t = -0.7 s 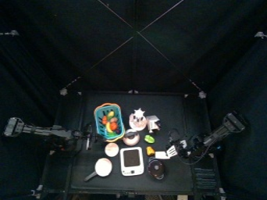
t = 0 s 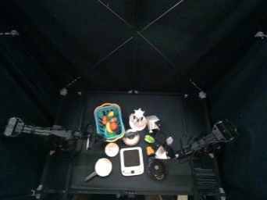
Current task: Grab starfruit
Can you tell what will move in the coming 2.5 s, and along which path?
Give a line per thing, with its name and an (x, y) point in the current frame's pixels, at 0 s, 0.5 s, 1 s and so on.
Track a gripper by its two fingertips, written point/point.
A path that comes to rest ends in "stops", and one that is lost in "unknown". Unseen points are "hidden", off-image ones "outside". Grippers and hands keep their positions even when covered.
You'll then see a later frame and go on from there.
robot's right gripper: (151, 144)/(156, 138) (148, 144)/(154, 137) (146, 143)/(152, 137) (146, 144)/(152, 137) (146, 143)/(151, 137) (143, 144)/(148, 138)

